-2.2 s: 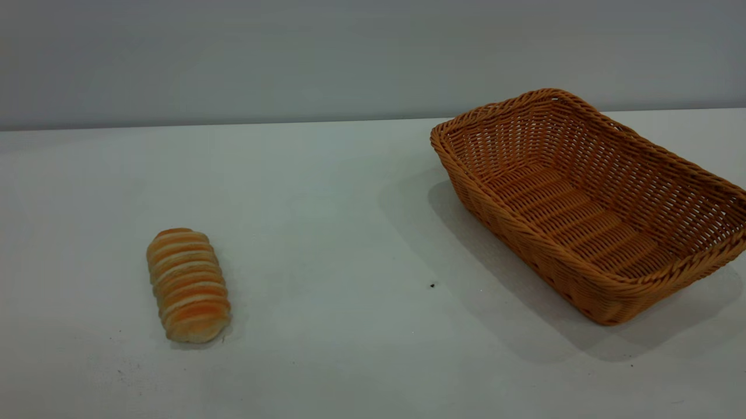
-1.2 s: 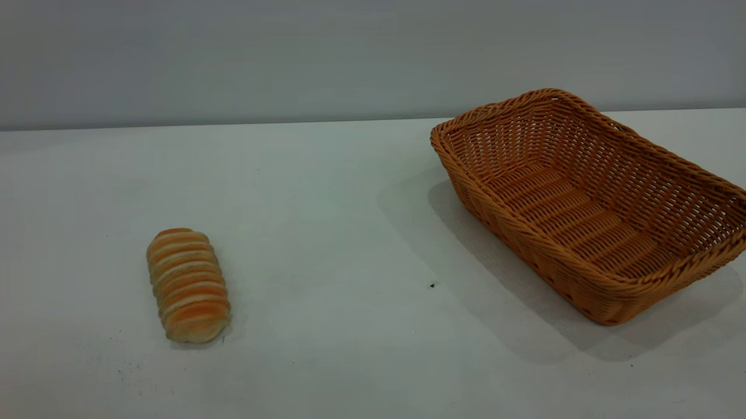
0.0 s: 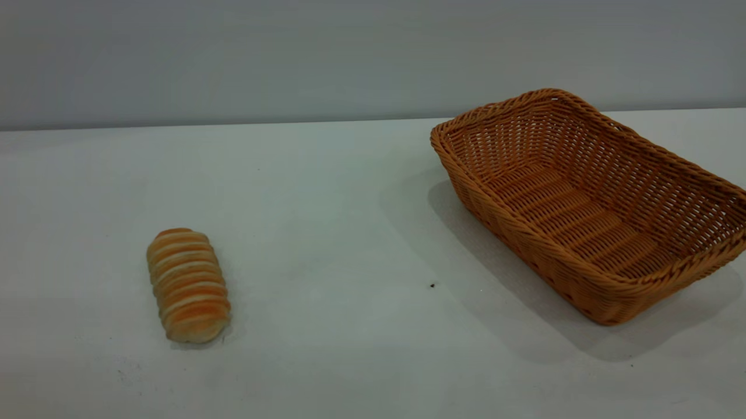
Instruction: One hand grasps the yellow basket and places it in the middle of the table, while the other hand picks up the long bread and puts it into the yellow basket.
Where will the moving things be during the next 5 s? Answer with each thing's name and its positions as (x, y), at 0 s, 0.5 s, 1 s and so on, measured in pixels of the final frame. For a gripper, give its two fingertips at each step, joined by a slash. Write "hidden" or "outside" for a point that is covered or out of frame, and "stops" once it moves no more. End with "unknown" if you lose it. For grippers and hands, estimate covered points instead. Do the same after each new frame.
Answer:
yellow-brown wicker basket: (592, 206) (592, 206) (592, 206) (592, 206) (585, 209) (566, 216) (547, 223) (513, 231) (453, 247) (415, 262) (415, 262)
robot's right gripper: outside outside outside (723, 206)/outside (691, 228)/(745, 256) (682, 248)/(733, 275) (679, 271)/(706, 285) (670, 242)/(680, 246) (583, 235)/(593, 237) (551, 252)/(575, 256) (533, 206)/(591, 208)

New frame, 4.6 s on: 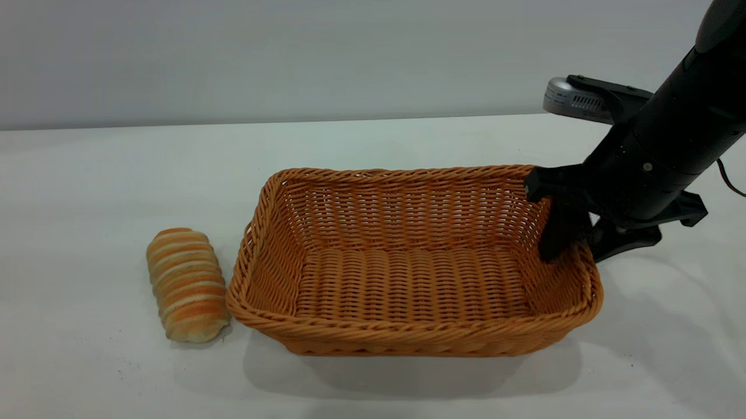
long ridged bread: (188, 285) (188, 285) (188, 285) (188, 285) (188, 284) (189, 283) (184, 249) (201, 150) (310, 153) (347, 192) (362, 212)
robot's left gripper: outside outside outside/(47, 190) (81, 235)/(132, 228) (154, 251)/(197, 243) (178, 274)/(214, 268) (188, 257)/(195, 257) (172, 103)/(179, 102) (319, 123)/(325, 124) (345, 190)/(360, 193) (327, 124)/(381, 136)
robot's right gripper: (547, 251)/(580, 256) (534, 187)/(590, 189) (555, 97)/(604, 102) (552, 68)/(598, 77) (541, 64)/(584, 77) (530, 54)/(571, 68) (526, 52)/(566, 67) (523, 50)/(562, 66) (513, 44)/(549, 66) outside outside

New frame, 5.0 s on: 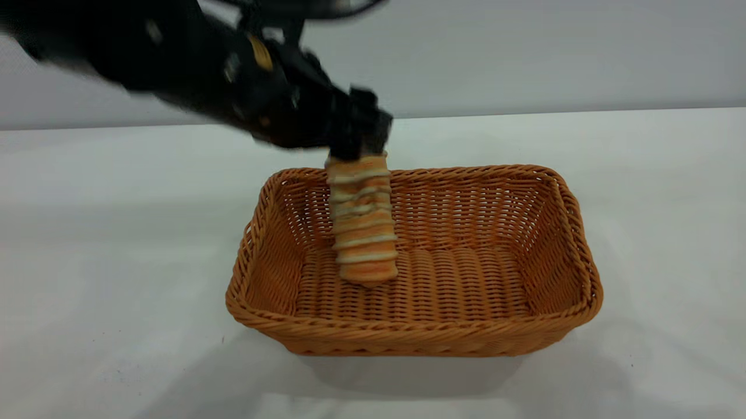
robot's left gripper: (330, 136)/(383, 146) outside/(201, 2) outside outside outside outside outside outside outside outside outside

